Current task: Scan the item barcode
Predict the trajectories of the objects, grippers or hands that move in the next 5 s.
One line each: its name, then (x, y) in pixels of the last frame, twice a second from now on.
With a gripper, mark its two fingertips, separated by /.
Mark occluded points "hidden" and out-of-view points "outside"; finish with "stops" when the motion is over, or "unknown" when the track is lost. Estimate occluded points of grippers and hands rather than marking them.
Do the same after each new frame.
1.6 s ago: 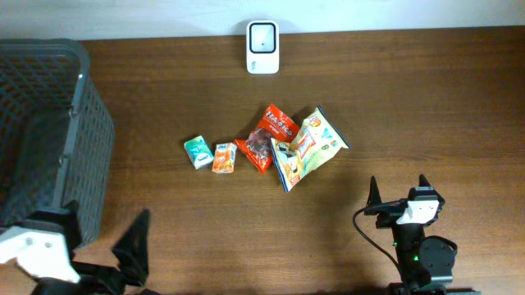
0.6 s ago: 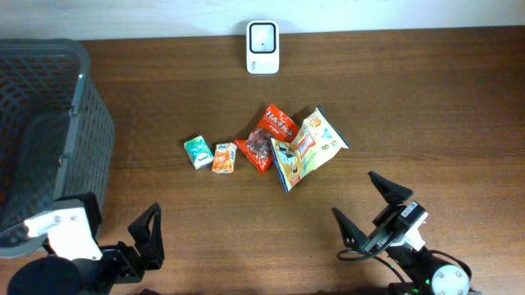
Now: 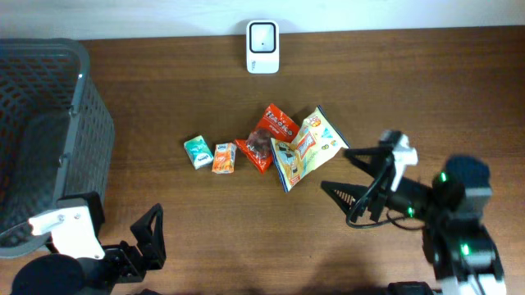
yellow snack bag: (307, 149) (307, 149) (307, 149) (307, 149) (298, 154) (297, 159) (299, 163) (304, 162) (307, 160) (311, 160) (311, 163)
robot's right gripper: (320, 184)/(339, 154) (318, 158)/(323, 146) (326, 137)/(357, 139) (314, 139)/(314, 139) (303, 158)/(303, 158) (309, 128)/(310, 128) (290, 162)/(291, 162) (304, 146)/(304, 146) (312, 137)/(313, 137) (346, 131)/(346, 131) (293, 160)/(293, 160)

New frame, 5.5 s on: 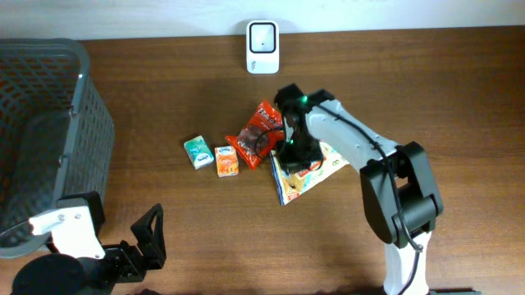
yellow snack bag: (308, 167) (317, 161) (326, 156) (333, 154) (325, 153) (325, 152) (324, 151) (329, 151) (331, 152) (339, 155) (348, 157)
robot's right gripper: (292, 170)/(292, 170) (328, 138)/(328, 138) (358, 153)/(358, 153) (342, 132)/(342, 132) (307, 139)/(307, 139) (316, 126)/(316, 126) (299, 130)/(299, 130) (331, 113)/(331, 113) (337, 143)/(338, 143) (368, 135)/(370, 135) (320, 152)/(357, 153)

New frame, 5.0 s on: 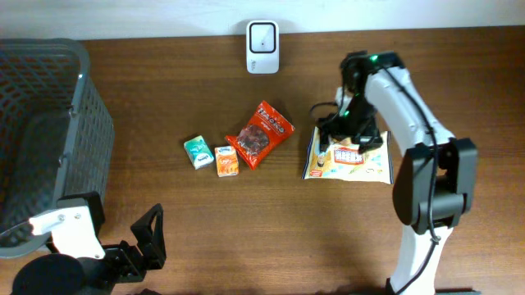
yellow snack bag: (348, 157) (348, 157) (348, 157) (340, 149) (289, 142) (300, 142) (329, 143) (358, 143) (358, 143) (318, 153) (286, 161)
red snack bag: (260, 134) (260, 134) (260, 134) (260, 134) (260, 134) (260, 134) (260, 134) (260, 134) (260, 134) (245, 135) (234, 135)
small orange packet: (226, 161) (226, 161) (226, 161) (226, 161) (226, 161) (226, 161) (226, 161) (226, 161) (226, 161) (219, 166) (213, 170)
robot's right gripper: (320, 152)/(357, 153) (300, 160)/(336, 153) (307, 161)/(338, 157) (327, 153)/(327, 153) (269, 120)/(270, 120) (305, 128)/(305, 128) (384, 122)/(390, 124) (381, 125)/(394, 127) (367, 136)/(372, 137) (303, 149)/(307, 149) (285, 140)/(291, 140)

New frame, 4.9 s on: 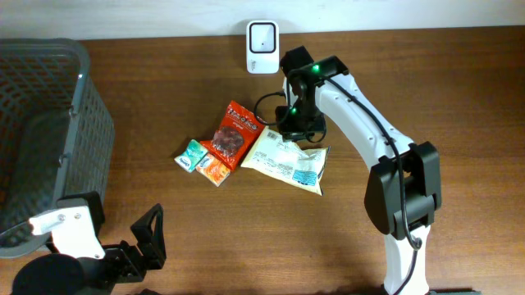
yellow snack bag: (286, 161) (284, 164) (280, 167) (287, 165) (294, 162) (297, 161) (297, 160) (317, 147) (370, 118) (350, 114) (306, 125)
robot's right gripper: (285, 140)/(291, 139) (276, 153)/(276, 153) (267, 146)/(267, 146) (303, 173)/(304, 173) (335, 138)/(343, 137) (318, 143)/(354, 140) (314, 160)/(322, 160) (342, 130)/(342, 130) (396, 110)/(397, 110) (368, 112)/(368, 112) (268, 148)/(280, 144)

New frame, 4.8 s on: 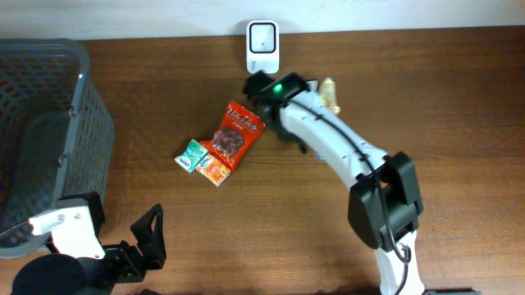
yellow snack bag: (322, 117) (283, 136) (280, 135) (276, 134) (274, 96) (266, 61) (277, 48) (355, 61) (493, 106) (520, 149) (521, 161)
robot's right gripper: (311, 131)/(315, 131) (261, 159)/(283, 152) (282, 99)/(312, 105) (276, 129)/(297, 133) (287, 108)/(288, 108) (269, 34)/(269, 34) (268, 41)/(269, 41) (408, 21)/(409, 22) outside outside (448, 72)/(465, 88)

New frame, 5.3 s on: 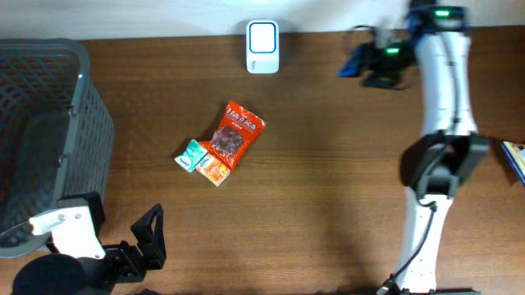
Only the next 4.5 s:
red snack bag: (234, 135) (234, 135) (234, 135) (234, 136) (241, 140) (259, 147) (274, 152) (276, 150) stops
robot's right gripper: (334, 75)/(355, 83) (227, 143)/(256, 124) (209, 161)/(228, 140) (230, 144)/(230, 144) (233, 131)/(234, 130) (281, 134)/(281, 134) (263, 164)/(280, 144) (249, 119)/(285, 121) (276, 114)/(306, 137) (270, 122)/(296, 148)

